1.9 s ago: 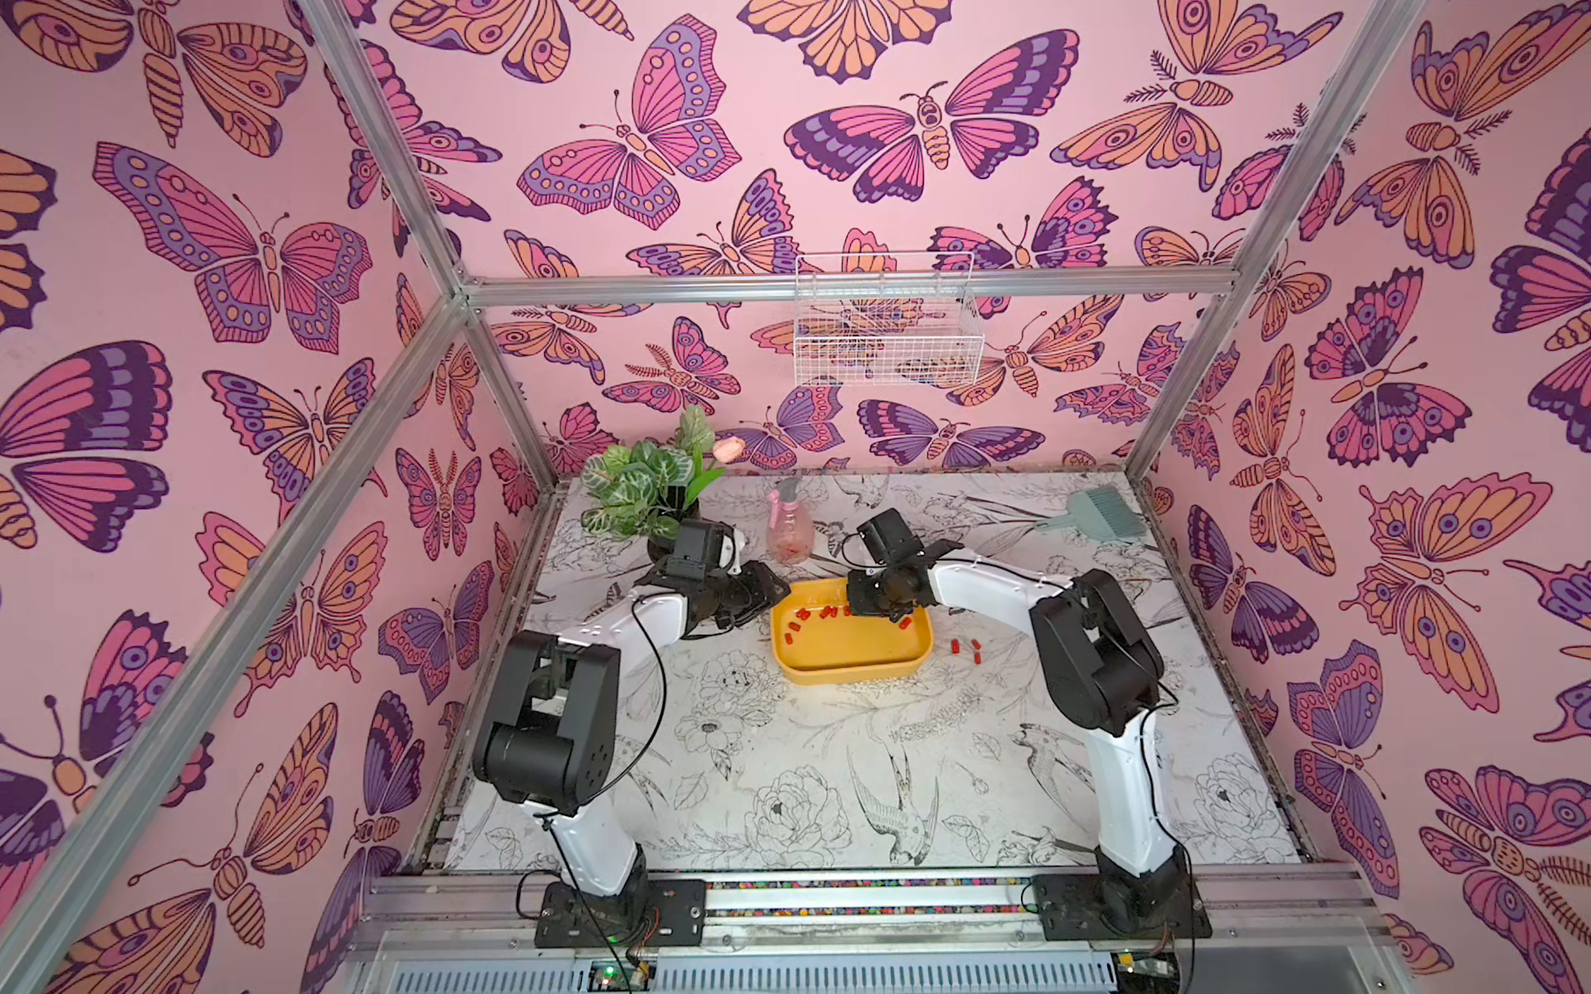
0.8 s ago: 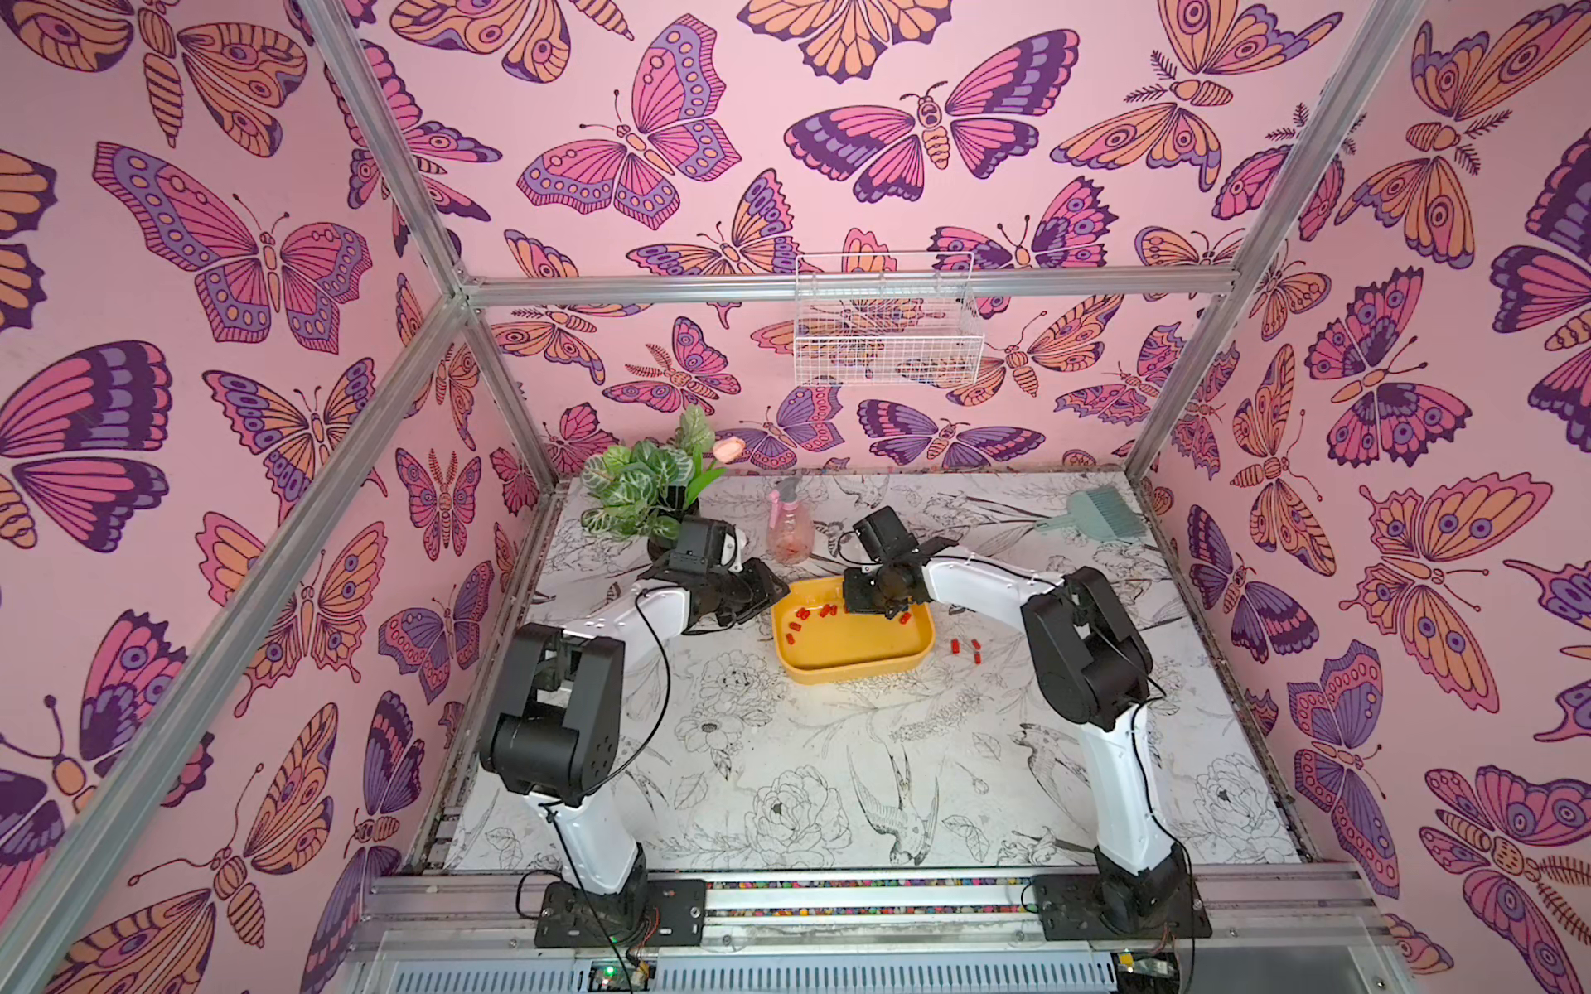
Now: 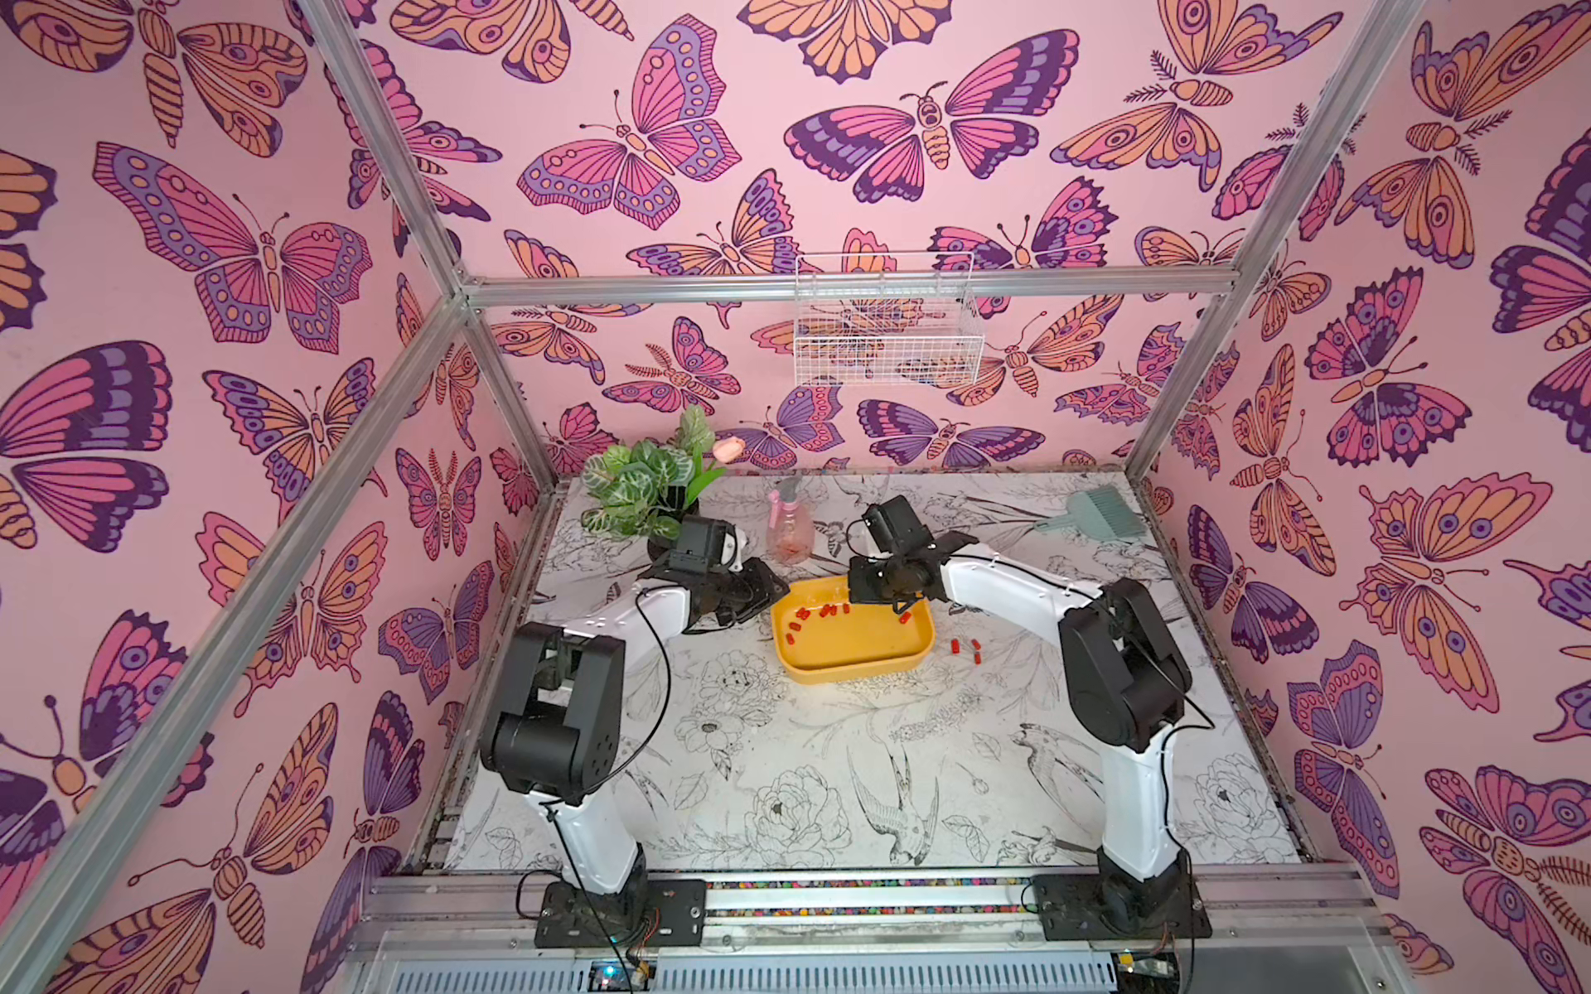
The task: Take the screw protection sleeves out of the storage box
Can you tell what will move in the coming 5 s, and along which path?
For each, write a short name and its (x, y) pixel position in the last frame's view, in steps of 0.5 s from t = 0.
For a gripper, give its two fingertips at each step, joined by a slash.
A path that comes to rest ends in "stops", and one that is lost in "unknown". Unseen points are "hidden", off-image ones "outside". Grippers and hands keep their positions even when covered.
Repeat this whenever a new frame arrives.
robot's right gripper: (853, 589)/(854, 589) (875, 587)/(876, 587) (939, 599)/(940, 599) (965, 610)/(965, 610) (969, 629)/(969, 629) (968, 637)/(969, 637) (964, 636)/(974, 638) (946, 599)/(997, 608) (877, 578)/(932, 585) (830, 585)/(858, 587) (852, 601)/(867, 600)

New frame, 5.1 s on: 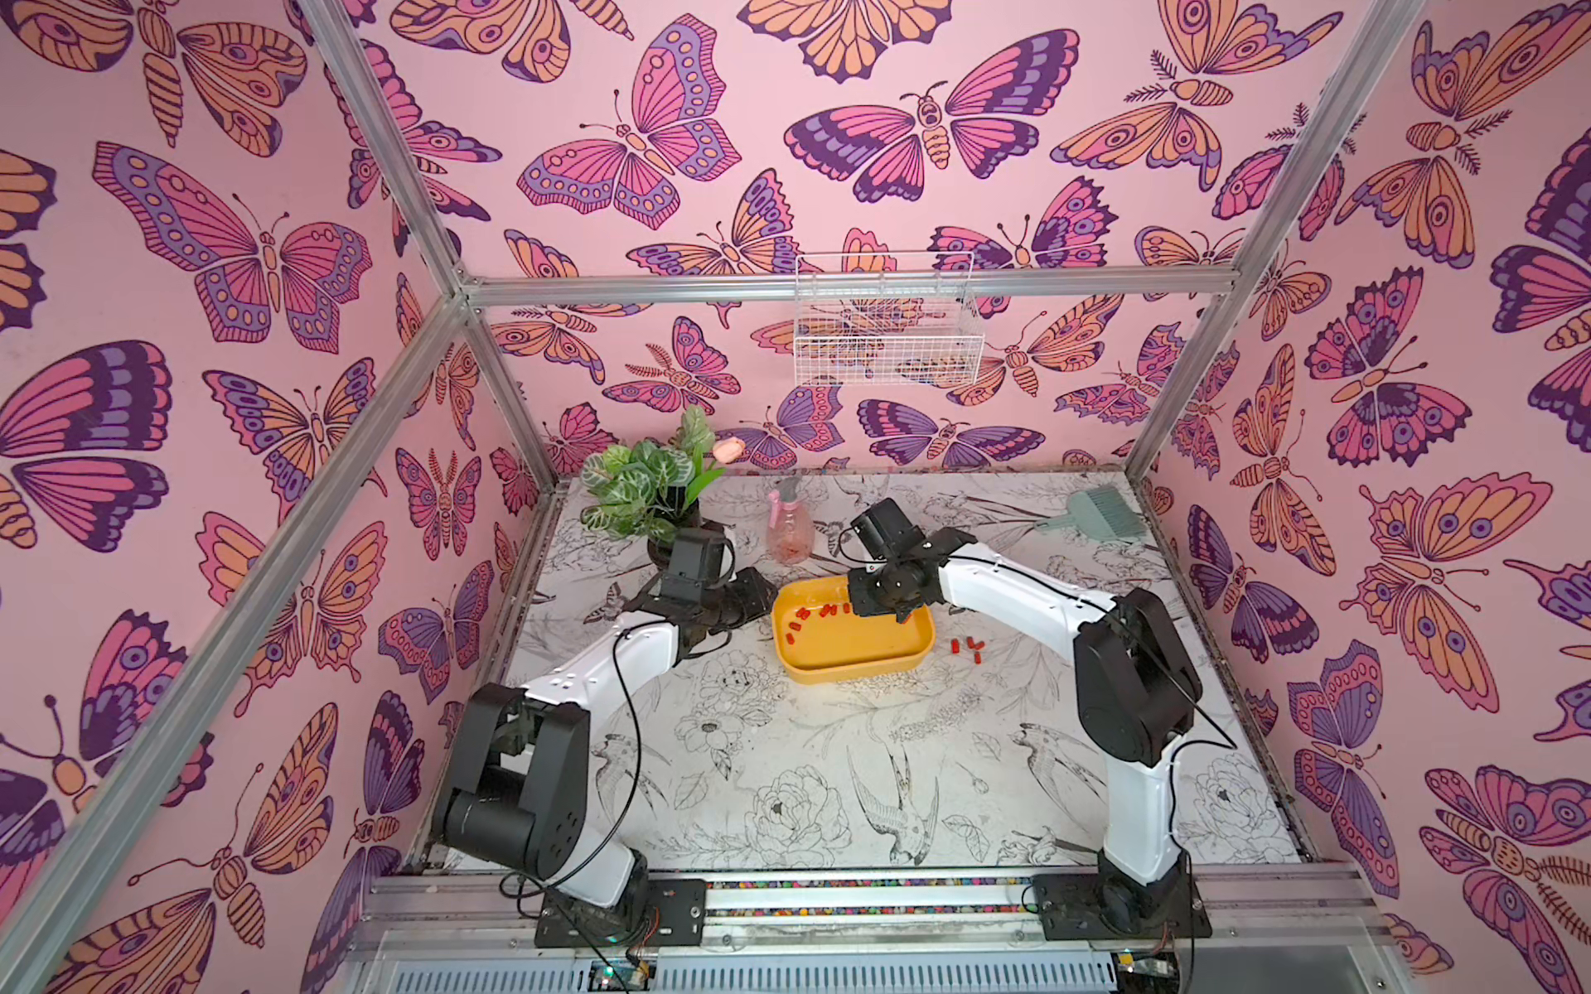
robot's right gripper: (855, 602)/(870, 600) (862, 612)/(877, 611) (852, 604)/(866, 603) (841, 607)/(855, 606) (840, 605)/(850, 605) (841, 606)/(847, 605) (843, 606)/(845, 606) (859, 592)/(862, 592) (923, 591)/(928, 591) (957, 600)/(962, 600) (977, 621)/(982, 621)

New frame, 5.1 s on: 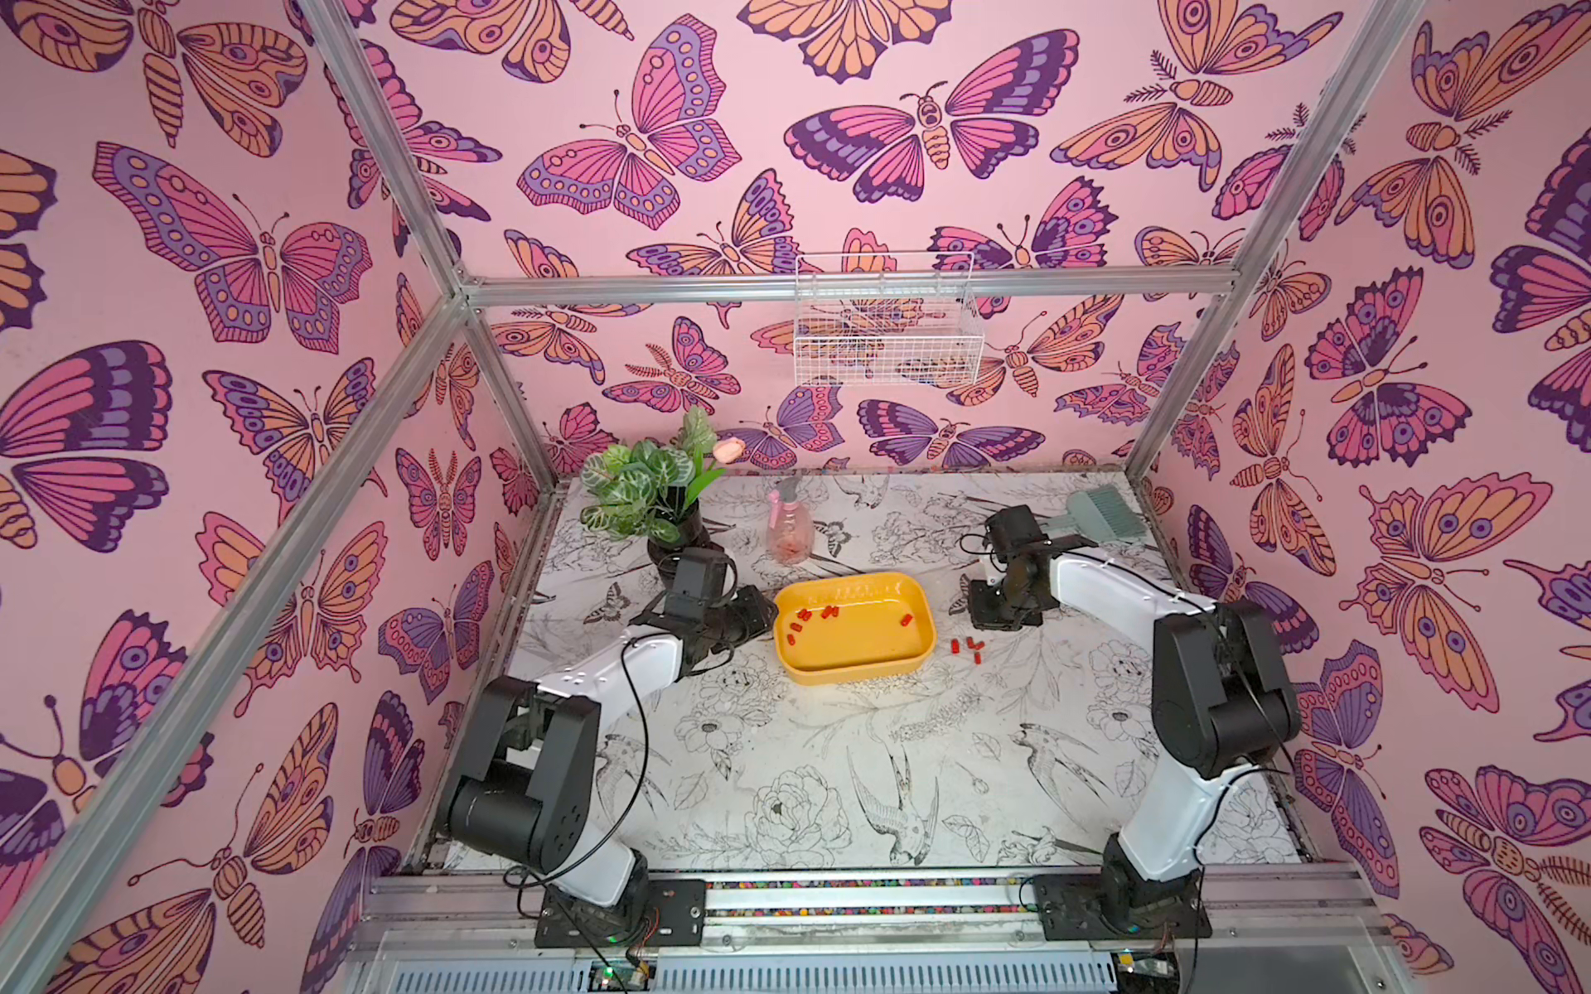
robot's right gripper: (978, 623)/(983, 623) (975, 633)/(981, 633) (973, 632)/(979, 632) (971, 630)/(978, 630) (970, 629)/(982, 629) (972, 600)/(989, 601) (933, 595)/(951, 593) (877, 605)/(893, 603) (851, 608)/(863, 608) (837, 610)/(848, 611) (830, 610)/(838, 610)

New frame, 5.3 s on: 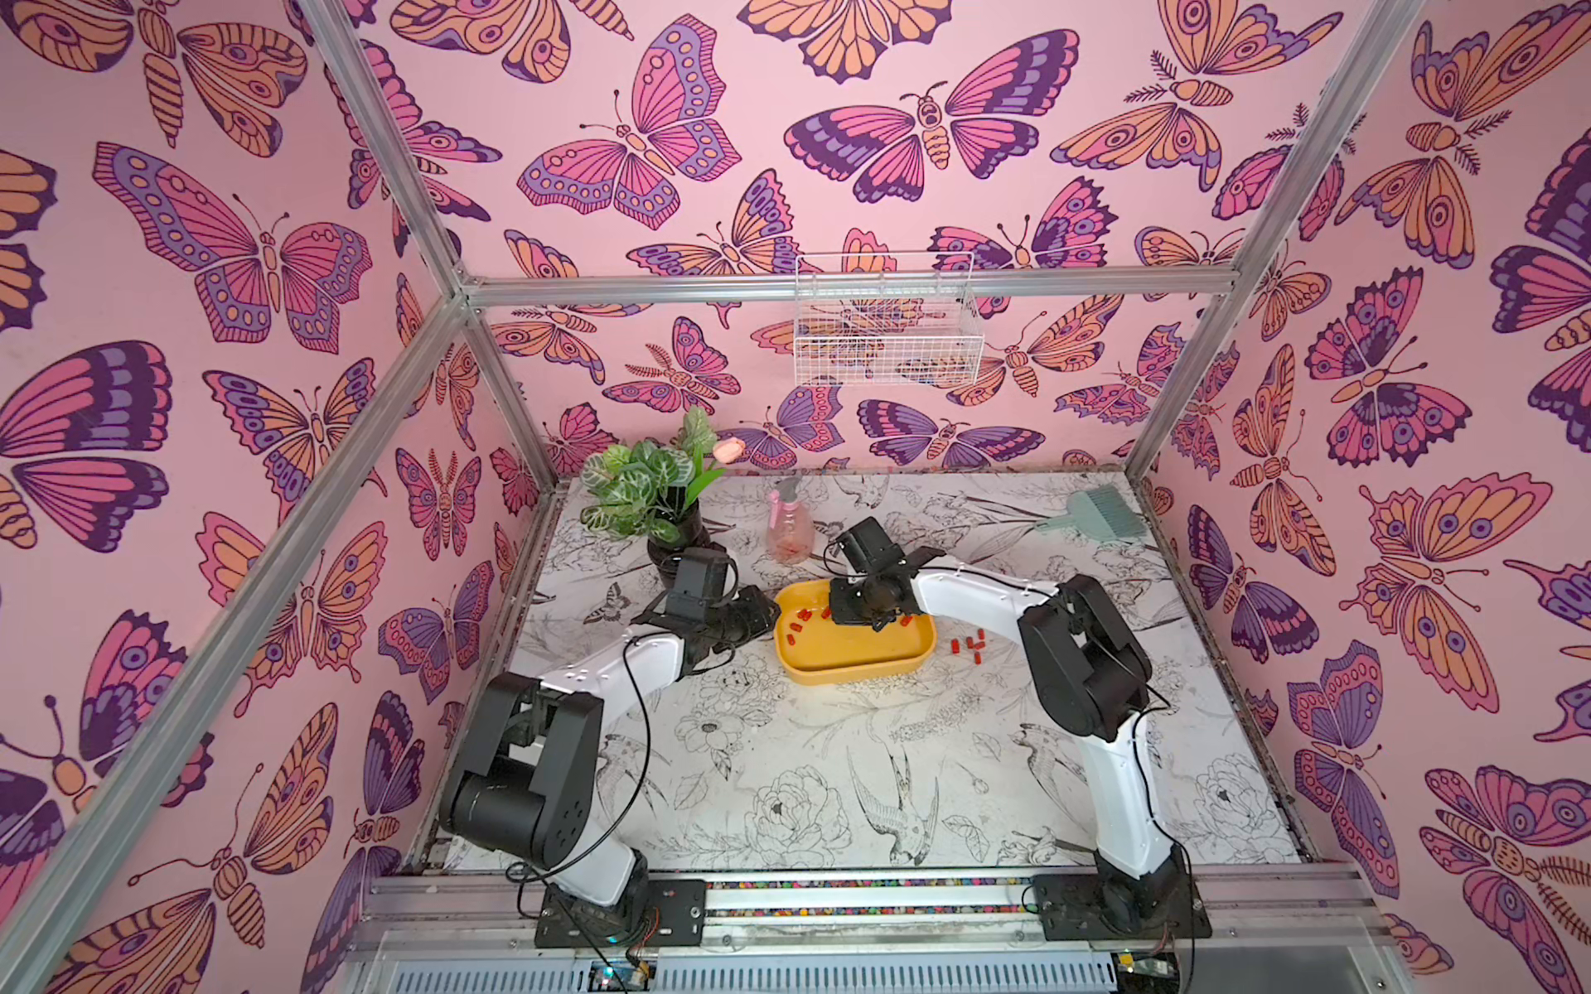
robot's right gripper: (834, 612)/(841, 613) (832, 613)/(841, 613) (830, 611)/(840, 612) (829, 608)/(833, 608) (840, 611)/(842, 611) (858, 588)/(859, 588) (904, 582)/(905, 582) (964, 593)/(965, 594) (990, 616)/(992, 616) (1003, 624)/(1008, 626) (1005, 610)/(1019, 614)

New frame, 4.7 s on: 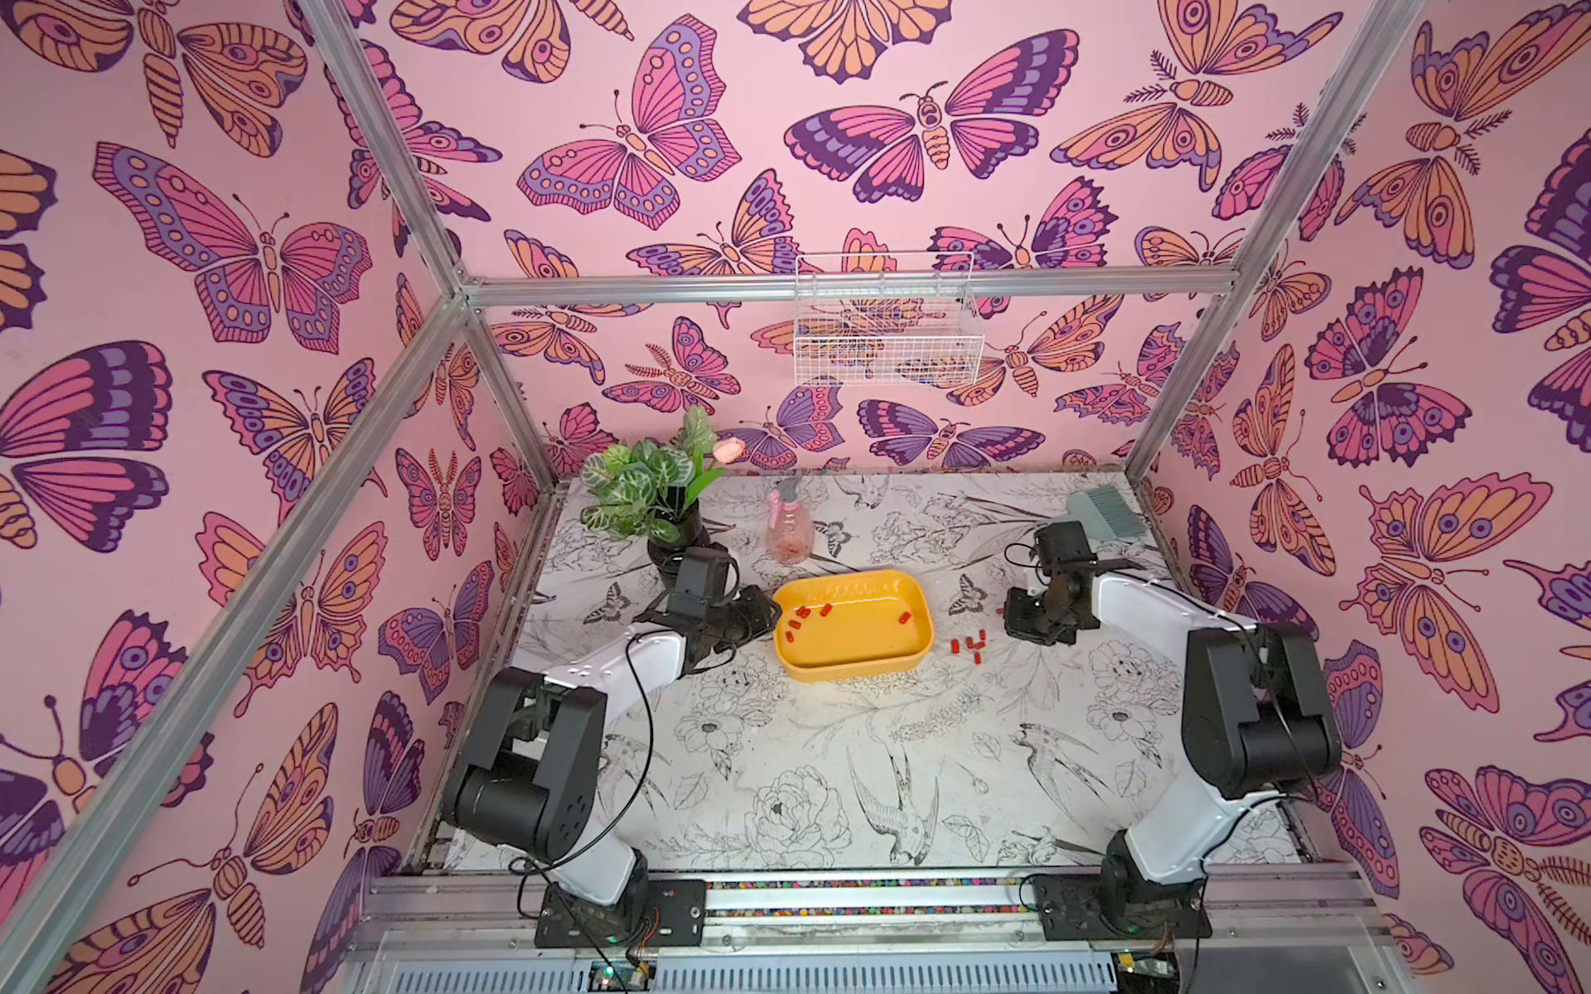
robot's right gripper: (1007, 630)/(1016, 632) (999, 606)/(1014, 611) (996, 603)/(1005, 606) (991, 604)/(992, 604) (975, 614)/(975, 614) (966, 627)/(966, 627) (962, 622)/(972, 626) (954, 583)/(968, 583) (870, 596)/(887, 593) (841, 596)/(859, 595) (819, 600)/(837, 599)

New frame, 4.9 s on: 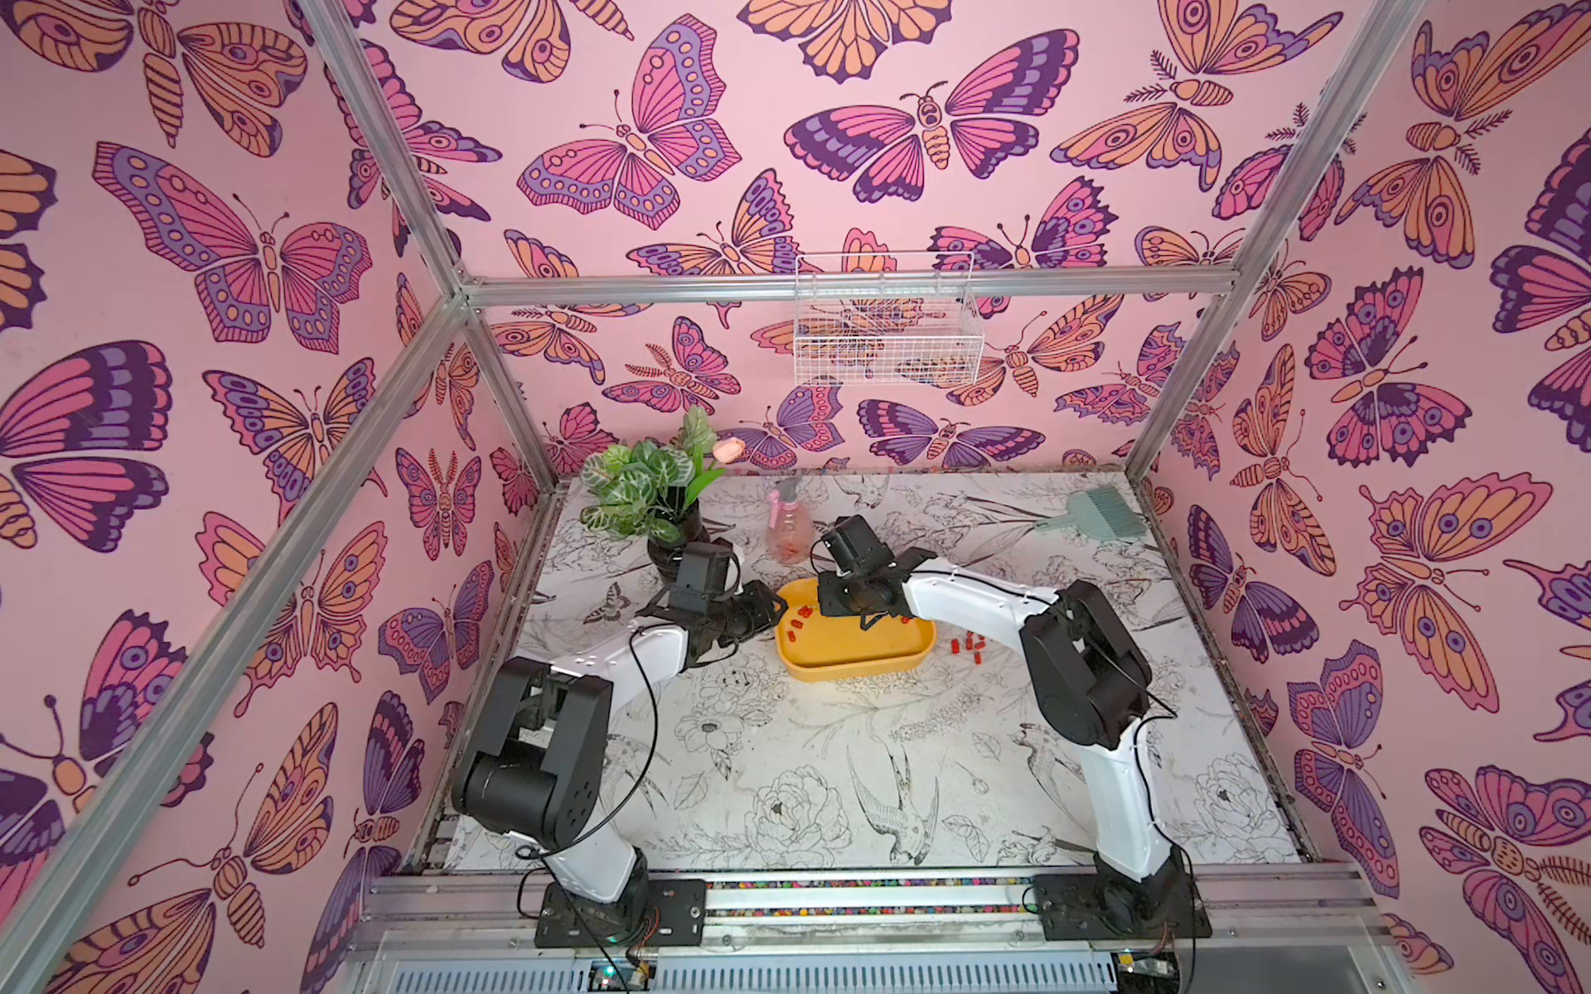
robot's right gripper: (821, 598)/(838, 597) (818, 599)/(835, 598) (818, 609)/(836, 608) (818, 608)/(832, 608) (822, 608)/(826, 608) (823, 608)/(825, 608) (830, 609)/(832, 609) (851, 583)/(854, 582) (915, 598)/(919, 598) (963, 613)/(967, 613) (989, 632)/(993, 632)

